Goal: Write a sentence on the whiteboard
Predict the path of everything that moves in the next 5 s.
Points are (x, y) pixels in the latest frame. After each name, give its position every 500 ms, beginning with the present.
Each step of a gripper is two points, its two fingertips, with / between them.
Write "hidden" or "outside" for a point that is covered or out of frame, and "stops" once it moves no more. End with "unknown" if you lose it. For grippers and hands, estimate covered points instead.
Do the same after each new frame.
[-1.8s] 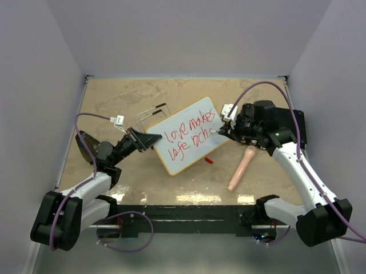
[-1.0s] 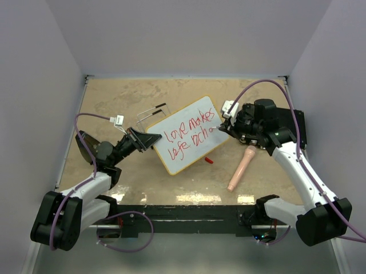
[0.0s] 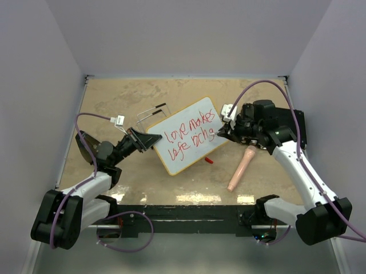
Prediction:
white marker pen: (222, 133) (225, 127) (226, 126) (226, 128) (225, 129) (229, 124) (228, 128) (227, 130) (228, 128) (227, 131) (228, 126)
robot's right gripper: (218, 133)/(219, 131) (221, 127)/(222, 125) (222, 126)/(223, 124) (222, 128)/(223, 126) (221, 129)/(221, 127) (224, 124)/(225, 122) (224, 128)/(225, 126) (223, 129)/(224, 127) (225, 127)/(225, 125) (223, 132)/(223, 131) (226, 124)/(227, 123)

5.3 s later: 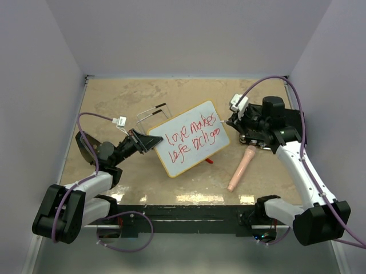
yellow-framed whiteboard: (189, 139) (188, 139) (188, 139) (188, 139) (188, 139) (188, 139) (188, 139) (188, 139) (181, 132) (172, 125) (162, 118)
white marker pen: (232, 122) (232, 126) (231, 128) (231, 128) (231, 130) (231, 129) (231, 126) (233, 130) (231, 128) (230, 129) (229, 131)
robot's left gripper: (162, 137)/(162, 137) (162, 137)/(162, 137) (162, 138)/(162, 138) (162, 137)/(162, 137) (162, 137)/(162, 137) (162, 137)/(162, 137) (162, 137)/(162, 137) (162, 137)/(162, 137) (160, 135)/(160, 135) (139, 106)/(140, 107) (130, 103)/(130, 103)
robot's right gripper: (227, 121)/(228, 120) (227, 122)/(227, 120) (228, 128)/(228, 126) (227, 126)/(227, 125) (226, 129)/(227, 128) (228, 130)/(229, 128) (227, 125)/(228, 123) (229, 130)/(230, 128) (227, 126)/(228, 124) (227, 132)/(228, 131) (227, 133)/(228, 131)

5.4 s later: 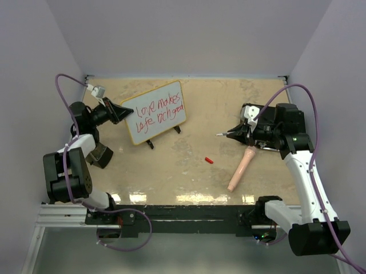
white marker pen: (229, 134) (229, 134) (229, 135) (229, 135) (229, 135) (230, 135) (232, 138) stops
robot's left gripper: (132, 109)/(133, 109) (134, 113)/(134, 113) (133, 113)/(134, 113) (127, 113)/(132, 116) (116, 108)/(130, 113) (118, 98)/(133, 100) (171, 119)/(181, 133) (196, 152)/(196, 164) (206, 154)/(205, 163) (209, 158)/(209, 162) (202, 161)/(202, 163)
robot's right gripper: (227, 134)/(228, 132) (227, 135)/(228, 133) (227, 135)/(228, 133) (227, 135)/(228, 133) (227, 135)/(228, 133) (227, 135)/(228, 133) (230, 138)/(231, 137) stops

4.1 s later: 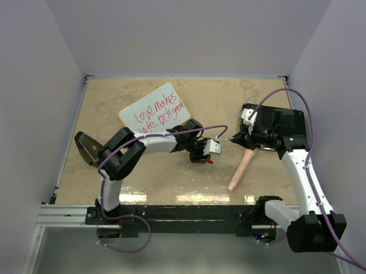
white marker pen: (234, 139) (234, 139) (234, 140) (234, 140) (234, 140) (220, 145) (213, 148) (211, 147) stops
red marker cap: (209, 160) (210, 161) (201, 163) (198, 164) (198, 165) (195, 160) (195, 157) (196, 156) stops
robot's left gripper: (207, 154)/(206, 162) (209, 159)/(209, 162) (199, 161)/(199, 164) (194, 159)/(197, 167) (201, 163)/(202, 165) (198, 160)/(198, 162) (196, 155)/(197, 157) (197, 155)/(198, 157) stops
robot's right gripper: (232, 139)/(233, 137) (232, 139)/(233, 138) (232, 140)/(233, 139) (232, 141)/(233, 139) (232, 141)/(232, 139) (216, 149)/(217, 147) (210, 150)/(210, 148) (210, 149)/(210, 147) stops

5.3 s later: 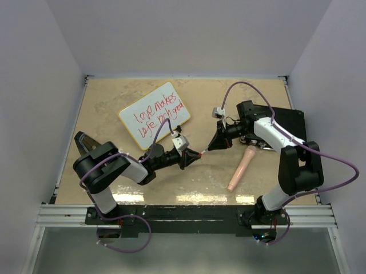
white marker pen: (210, 146) (214, 144) (218, 142) (221, 140) (220, 139) (215, 134) (210, 132) (207, 142) (204, 152) (204, 155) (202, 157)
red marker cap: (198, 155) (202, 150) (206, 147) (213, 146) (215, 145) (211, 140) (207, 139) (202, 149) (198, 160) (197, 163) (195, 165)
robot's left gripper: (199, 154)/(200, 155) (204, 150)/(205, 152) (207, 145)/(208, 147) (211, 144)/(213, 148) (191, 143)/(199, 155) (171, 136)/(183, 151) (166, 143)/(179, 158) (176, 153)/(186, 168) (184, 155)/(192, 171) (195, 154)/(200, 165) (198, 163)/(198, 164)
robot's right gripper: (208, 148)/(208, 147) (209, 147)/(209, 146) (211, 143)/(212, 141) (217, 142)/(218, 141) (218, 142)/(218, 140) (214, 139)/(214, 137) (208, 135)/(209, 133) (205, 149)/(205, 147) (201, 156)/(201, 154) (201, 160)/(200, 158) (199, 160)/(199, 159)

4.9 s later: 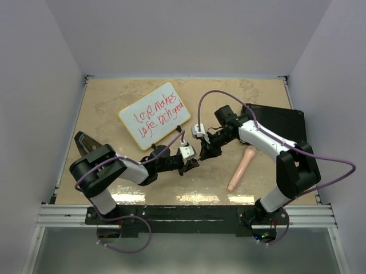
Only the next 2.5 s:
white marker pen: (202, 156) (199, 158) (190, 159) (189, 151) stops
red marker cap: (196, 164) (192, 165) (185, 170) hidden hidden (180, 161)
robot's left gripper: (199, 162)/(199, 163) (196, 164)/(197, 165) (188, 169)/(189, 170) (183, 161)/(185, 162) (176, 151)/(188, 159) (135, 90)/(154, 98)
robot's right gripper: (200, 159)/(200, 158) (198, 161)/(197, 159) (206, 142)/(205, 130) (216, 140)/(219, 126) (225, 137)/(230, 123) (238, 115)/(257, 101)

